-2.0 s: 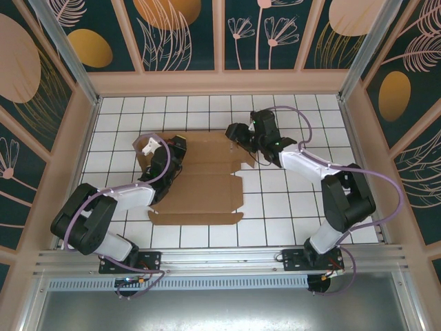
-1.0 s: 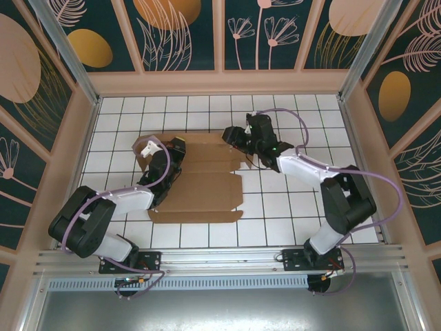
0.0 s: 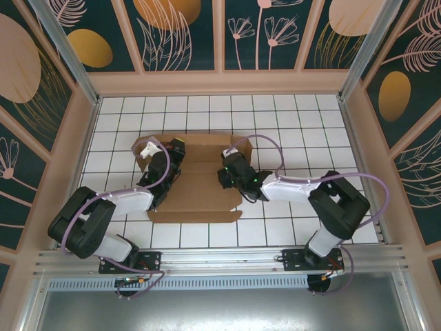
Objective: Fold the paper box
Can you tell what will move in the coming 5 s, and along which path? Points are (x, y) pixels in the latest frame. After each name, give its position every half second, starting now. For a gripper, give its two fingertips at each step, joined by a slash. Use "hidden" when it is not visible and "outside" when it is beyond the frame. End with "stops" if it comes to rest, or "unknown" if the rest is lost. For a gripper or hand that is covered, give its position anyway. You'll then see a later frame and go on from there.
robot's right gripper: (222, 173)/(226, 172) (234, 158)/(238, 158) (232, 165)/(240, 165) (221, 165)/(227, 166) (217, 163)/(224, 163) (221, 163)/(231, 162) (237, 139)/(245, 137) (260, 147)/(266, 146) (240, 155)/(246, 150) (227, 153)/(233, 148) (227, 151)/(235, 144)

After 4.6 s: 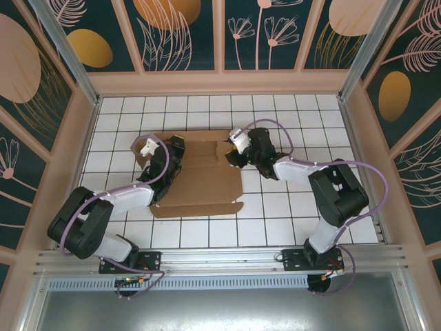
brown cardboard box: (192, 172) (193, 171) (194, 171) (197, 169) (198, 168) (199, 165) (201, 164) (204, 163) (215, 161) (217, 161) (218, 161)
robot's left gripper: (179, 137)/(179, 137) (180, 137)/(180, 137) (182, 136)/(182, 136) (182, 136)/(182, 136) (183, 135)/(183, 135) (185, 134)/(185, 134) (188, 134)/(188, 133) (186, 146)/(189, 134) (169, 160)/(177, 150) (169, 121)/(183, 114) (185, 124)/(196, 120)
robot's right gripper: (227, 153)/(233, 148) (226, 150)/(235, 143) (226, 147)/(234, 142) (232, 139)/(233, 138) (232, 136)/(234, 136) (234, 136)/(235, 136) (236, 136)/(238, 136) (241, 137)/(243, 137) (259, 140)/(261, 140) stops

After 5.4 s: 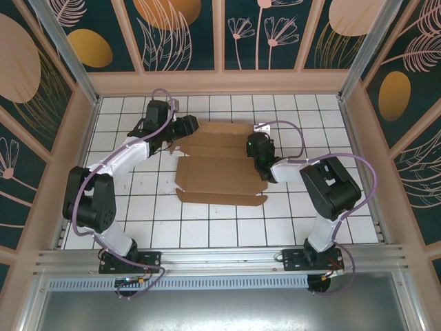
robot's left gripper: (186, 127)/(196, 123) (184, 130)/(191, 126) (181, 141)/(187, 138) (181, 139)/(188, 135) (166, 133)/(174, 128) (144, 131)/(151, 126) (150, 146)/(155, 143) (159, 142)/(166, 140) (169, 139)/(177, 138) (175, 129)/(185, 131) (178, 129)/(190, 132)
robot's right gripper: (258, 139)/(260, 139) (257, 139)/(258, 139) (256, 138)/(257, 137) (257, 137)/(259, 137) (258, 137)/(259, 137) (258, 136)/(259, 136) (257, 136)/(258, 136) (254, 134)/(255, 134) stops

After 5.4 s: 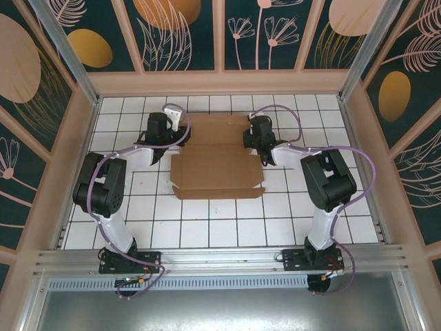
robot's left gripper: (181, 127)/(188, 129) (181, 129)/(185, 129) (181, 133)/(184, 133) (174, 143)/(185, 143) (173, 142)/(186, 142) (171, 139)/(184, 139) (164, 133)/(172, 134) (171, 133)/(180, 133) (177, 127)/(187, 128) (178, 124)/(189, 125) (180, 127)/(188, 128)

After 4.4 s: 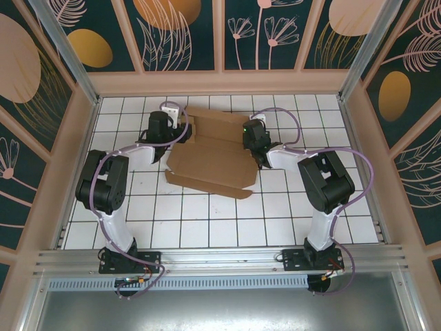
brown cardboard box: (214, 154) (212, 156) (210, 158) (209, 160) (208, 161) stops
robot's left gripper: (179, 125)/(189, 126) (180, 125)/(188, 125) (184, 128)/(184, 128) (179, 128)/(180, 128) (179, 129)/(179, 129) (178, 134)/(178, 134) (178, 136)/(178, 135) (173, 142)/(183, 140) (165, 138)/(177, 135) (152, 122)/(164, 118) (147, 127)/(159, 124)
robot's right gripper: (254, 135)/(256, 135) (254, 135)/(255, 135) (254, 135)/(255, 135) (250, 139)/(251, 139) (249, 139)/(251, 139) (249, 140)/(250, 141) (248, 140)/(250, 141) (245, 144)/(257, 145) (249, 142)/(266, 142) (229, 131)/(245, 120) (220, 135)/(229, 125)

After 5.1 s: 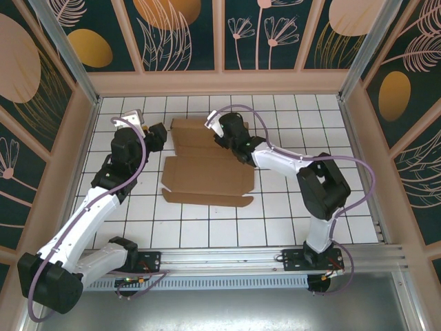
brown cardboard box: (209, 163) (215, 129) (219, 134) (208, 140) (208, 141) (208, 145) (209, 149) (212, 154) (213, 153) (215, 148) (216, 145)
robot's right gripper: (221, 130)/(228, 122) (238, 119)/(242, 116) (241, 152)/(252, 153) (227, 163)/(242, 166) (233, 128)/(244, 119) (219, 121)/(226, 111) (228, 134)/(229, 132) (248, 160)/(252, 159) (247, 157)/(256, 156) (250, 156)/(252, 156) (250, 157)/(257, 155)

